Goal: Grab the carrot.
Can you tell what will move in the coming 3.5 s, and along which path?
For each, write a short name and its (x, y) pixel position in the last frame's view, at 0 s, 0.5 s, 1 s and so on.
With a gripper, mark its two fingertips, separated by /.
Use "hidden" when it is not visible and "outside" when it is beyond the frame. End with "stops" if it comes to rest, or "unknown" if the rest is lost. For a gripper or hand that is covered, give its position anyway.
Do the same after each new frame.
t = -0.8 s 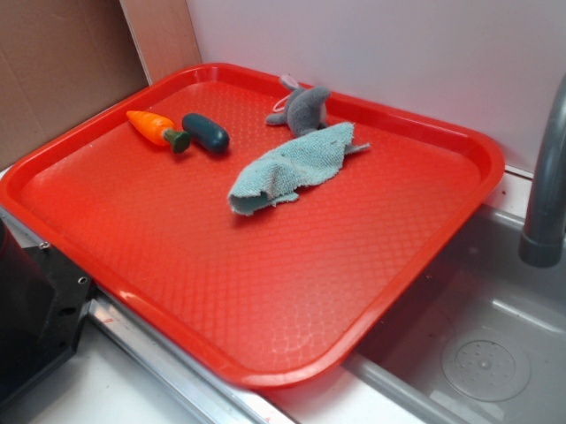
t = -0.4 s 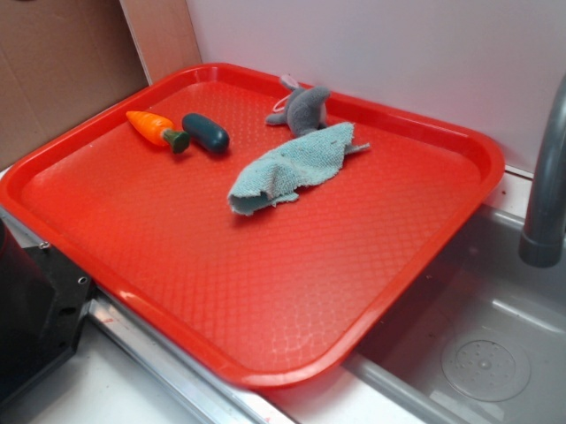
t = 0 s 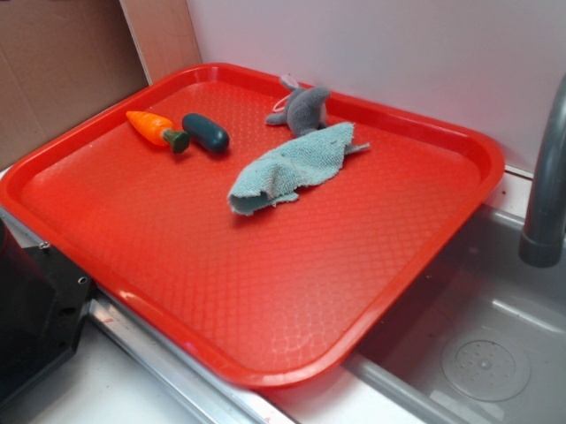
orange toy carrot: (157, 130) (157, 130) (157, 130) (157, 130) (157, 130) (161, 131) (141, 90) (125, 34)
robot's right gripper: outside (45, 28)/(120, 0) (86, 68)/(141, 30) (118, 111)/(159, 75) (130, 142)/(169, 108) (142, 146)/(168, 123) (121, 104)/(159, 84) (136, 56)/(186, 43)

